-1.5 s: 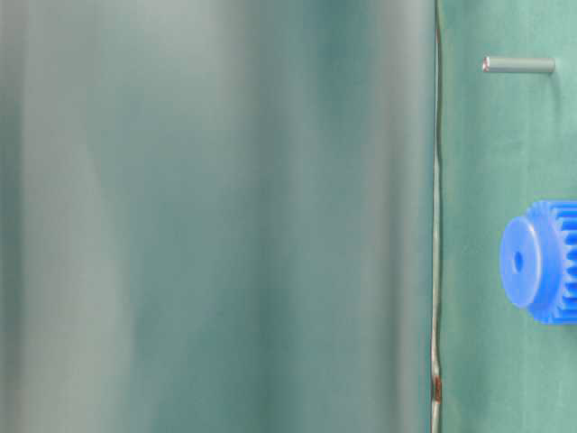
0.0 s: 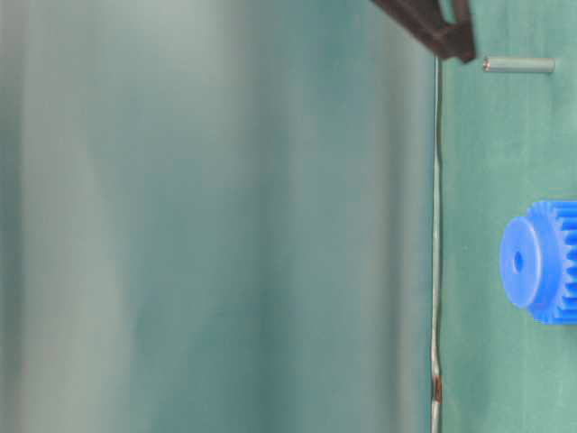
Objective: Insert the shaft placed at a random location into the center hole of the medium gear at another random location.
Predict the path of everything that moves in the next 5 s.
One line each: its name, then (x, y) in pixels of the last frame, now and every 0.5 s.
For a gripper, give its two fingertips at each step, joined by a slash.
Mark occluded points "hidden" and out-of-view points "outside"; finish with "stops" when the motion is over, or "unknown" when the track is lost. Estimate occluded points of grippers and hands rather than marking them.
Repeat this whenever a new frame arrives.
silver metal shaft: (518, 65) (518, 65) (517, 65) (494, 68) (423, 80) (427, 119) (436, 188) (446, 264) (461, 264) (475, 264) (482, 264)
black robot gripper: (469, 61)/(447, 59) (483, 68)/(472, 64) (493, 74)/(490, 68) (469, 78)/(467, 71) (398, 89)/(396, 83) (401, 128)/(400, 122) (409, 198)/(407, 191) (417, 275)/(416, 267) (432, 276)/(430, 268) (446, 276)/(444, 269) (452, 277)/(451, 269)

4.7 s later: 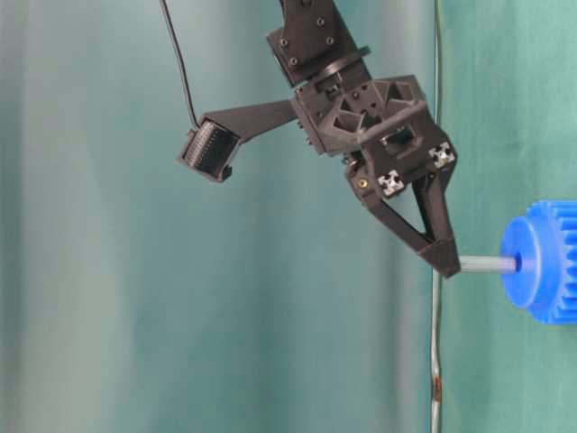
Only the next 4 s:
silver metal shaft: (481, 264) (483, 263) (485, 263) (502, 262) (523, 262) (539, 262) stops
black robot gripper: (452, 276)/(450, 269) (453, 277)/(451, 269) (454, 278)/(452, 270) (472, 278)/(470, 270) (494, 278)/(492, 270) (506, 277)/(502, 268) (483, 271)/(474, 262) (461, 266)/(446, 255) (447, 262)/(429, 251)

